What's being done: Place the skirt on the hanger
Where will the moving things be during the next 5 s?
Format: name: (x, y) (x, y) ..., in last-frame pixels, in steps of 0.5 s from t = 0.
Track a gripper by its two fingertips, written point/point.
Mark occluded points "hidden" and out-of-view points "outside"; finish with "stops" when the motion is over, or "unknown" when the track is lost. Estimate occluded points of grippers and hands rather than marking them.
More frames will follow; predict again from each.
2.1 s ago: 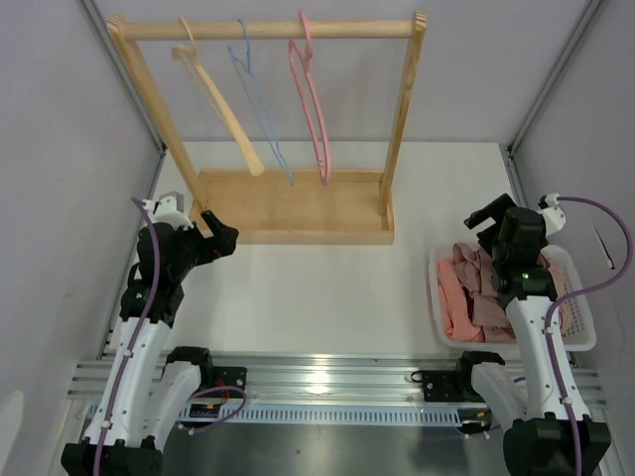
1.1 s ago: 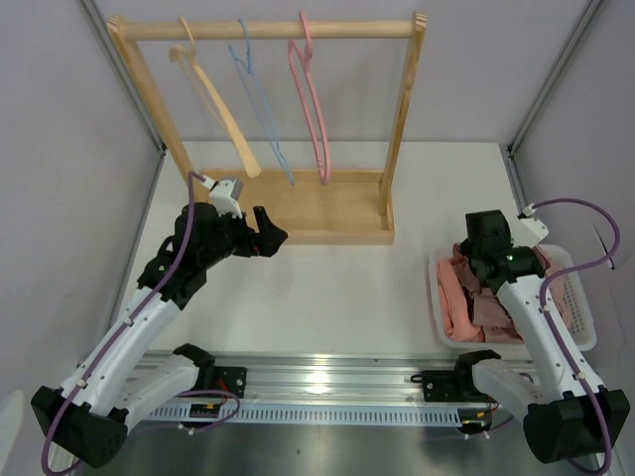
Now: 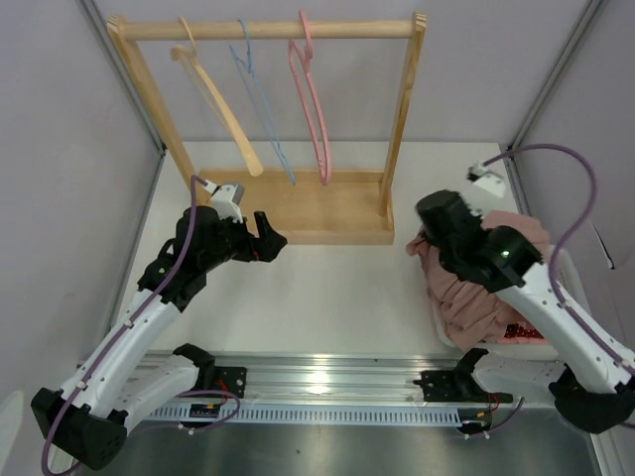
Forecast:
dusty pink skirt: (481, 278) (421, 289) (385, 296) (375, 306) (374, 303) (363, 303) (329, 310) (335, 321) (335, 323) (336, 299) (337, 260)
cream plastic hanger: (214, 104) (213, 105) (215, 104) (213, 105) (215, 104) (215, 104) (216, 104) (219, 103) (208, 107) (206, 106) (199, 101)
robot's left gripper: (255, 237)/(285, 240) (226, 222)/(260, 221) (232, 228)/(265, 225) (252, 246)/(281, 243) (254, 246)/(283, 243) (252, 246)/(278, 240) (275, 251)/(298, 246) (317, 265)/(342, 275) (343, 296)/(357, 309) (308, 239)/(308, 239) (271, 250)/(271, 250)
robot's right gripper: (436, 221)/(436, 221) (328, 265)/(328, 265) (298, 273)/(325, 272) (385, 235)/(403, 240) (398, 248)/(401, 248) (329, 240)/(329, 240) (333, 310)/(333, 310) (357, 379)/(357, 379) (361, 367)/(361, 367) (380, 287)/(380, 287) (356, 219)/(356, 219)

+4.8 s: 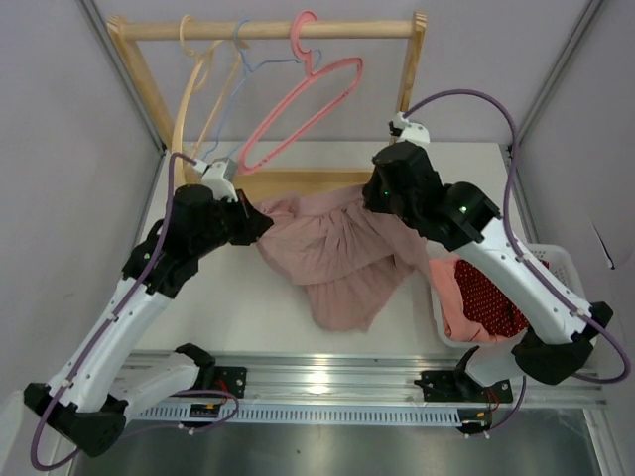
dusty pink skirt: (342, 248) (326, 289) (325, 293) (325, 294) (323, 292) (320, 247) (314, 250) (307, 273) (303, 290) stops
pink plastic hanger: (302, 100) (306, 102) (316, 99) (312, 101) (312, 101) (315, 102) (312, 103) (305, 104) (298, 104) (296, 101) (295, 97)
robot's left gripper: (271, 221)/(271, 221) (266, 281)/(285, 277) (291, 277)/(304, 279) (292, 280)/(303, 282) (303, 276)/(303, 276) (264, 203)/(264, 203) (257, 213)/(257, 213) (269, 276)/(269, 276) (268, 273)/(275, 273) (267, 255)/(280, 257) (175, 142)/(202, 147)
robot's right gripper: (368, 190)/(368, 190) (380, 307)/(380, 307) (375, 314)/(375, 314) (374, 310)/(374, 310) (374, 299)/(374, 299) (378, 203)/(378, 203) (374, 216)/(374, 216) (368, 288)/(379, 288) (358, 286)/(384, 286) (352, 288)/(378, 288) (355, 277)/(381, 277)

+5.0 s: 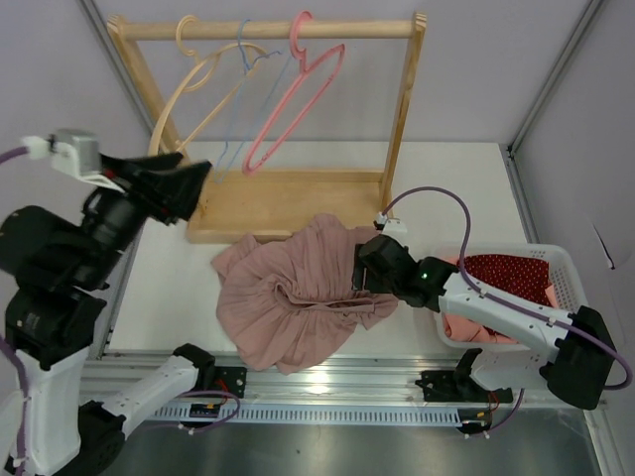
cream plastic hanger: (199, 96) (201, 96) (201, 96) (202, 97) (198, 103) (195, 102) (194, 98) (193, 100) (192, 105) (196, 138) (210, 196)
pink plastic hanger: (295, 97) (299, 101) (303, 102) stops
robot's left gripper: (185, 152)/(212, 159) (159, 78)/(196, 73) (155, 84)/(192, 79) (175, 87)/(206, 84) (187, 87)/(202, 86) (195, 83)/(199, 83) (192, 77)/(197, 76) (191, 77)/(196, 77) (191, 83)/(196, 83) (191, 110)/(196, 109) (211, 189)/(214, 189)

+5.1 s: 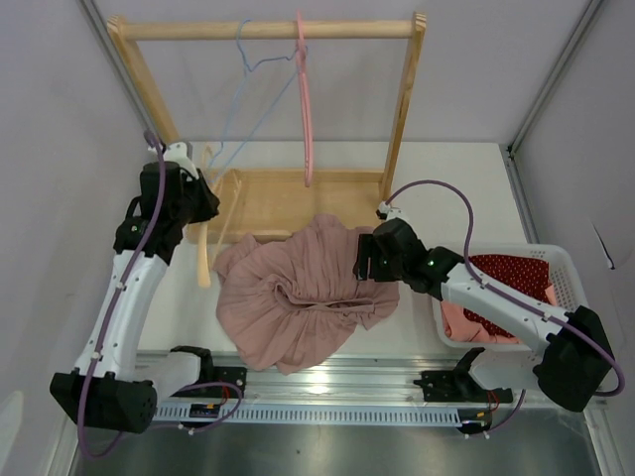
cream plastic hanger: (215, 213) (223, 260) (237, 283) (242, 284) (240, 279) (246, 277) (256, 286) (258, 289) (258, 291) (260, 291) (266, 289)
robot's left gripper: (213, 201)/(217, 200) (219, 243)/(223, 243) (238, 268)/(241, 268) (250, 277)/(253, 278) (236, 260)/(240, 261) (243, 256)/(246, 258) (256, 274)/(258, 275) (256, 276)/(259, 278) (257, 278)/(260, 280) (258, 280)/(261, 281) (265, 275)/(267, 277)
robot's right gripper: (355, 269)/(378, 269) (361, 276)/(383, 275) (361, 280)/(382, 279) (363, 288)/(382, 287) (362, 297)/(381, 295) (368, 307)/(382, 305) (368, 311)/(381, 310) (367, 307)/(381, 306) (365, 307)/(379, 306) (369, 311)/(373, 311) (376, 293)/(376, 293)

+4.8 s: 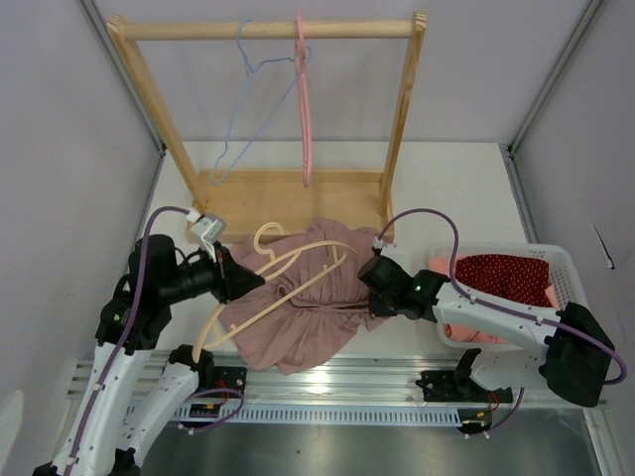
dusty pink skirt: (303, 292) (307, 292) (311, 293) (315, 294) (315, 294) (315, 295) (316, 298) (317, 299) stops
cream plastic hanger: (264, 289) (272, 291) (280, 293) (289, 295) (296, 294) (307, 294) (318, 292) (326, 295) (331, 295) stops
robot's left gripper: (262, 277)/(264, 279) (271, 276)/(273, 278) (278, 285)/(280, 287) (281, 284)/(282, 285) (292, 287)/(294, 289) (308, 283)/(310, 284) (319, 280)/(321, 282) (324, 283)/(326, 285) (329, 283)/(332, 284) stops
robot's right gripper: (373, 306)/(373, 306) (378, 273)/(378, 273) (382, 274)/(382, 274) (383, 275)/(383, 275) (382, 279)/(382, 279) (376, 278)/(376, 278) (356, 275)/(356, 275) (360, 290)/(361, 289) (346, 273)/(361, 268) (332, 266)/(348, 261) (335, 267)/(347, 264)

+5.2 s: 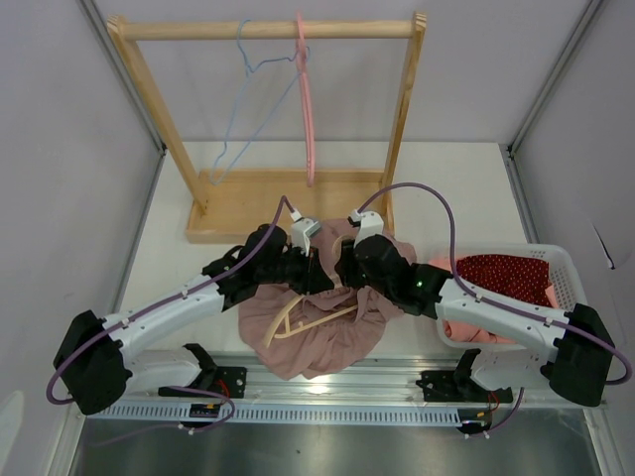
cream plastic hanger: (334, 296) (335, 296) (341, 297) (343, 297) (343, 295) (343, 295) (343, 295) (347, 281) (350, 266) (353, 258) (352, 260)
robot's left gripper: (331, 285)/(333, 286) (328, 283)/(333, 286) (296, 271)/(314, 276) (297, 295)/(305, 296) (307, 305)/(316, 307) (305, 305)/(314, 307) (309, 298)/(314, 299) (304, 295)/(304, 295) (290, 292)/(290, 292) (282, 289)/(282, 289) (277, 287)/(277, 287)
robot's right gripper: (338, 266)/(344, 264) (343, 265)/(343, 265) (351, 266)/(351, 266) (353, 266)/(353, 266) (355, 264)/(355, 264) (356, 264)/(356, 264) (356, 264)/(356, 264) (360, 256)/(360, 256) (367, 234)/(367, 234) (375, 232)/(375, 232) (376, 234)/(376, 234)

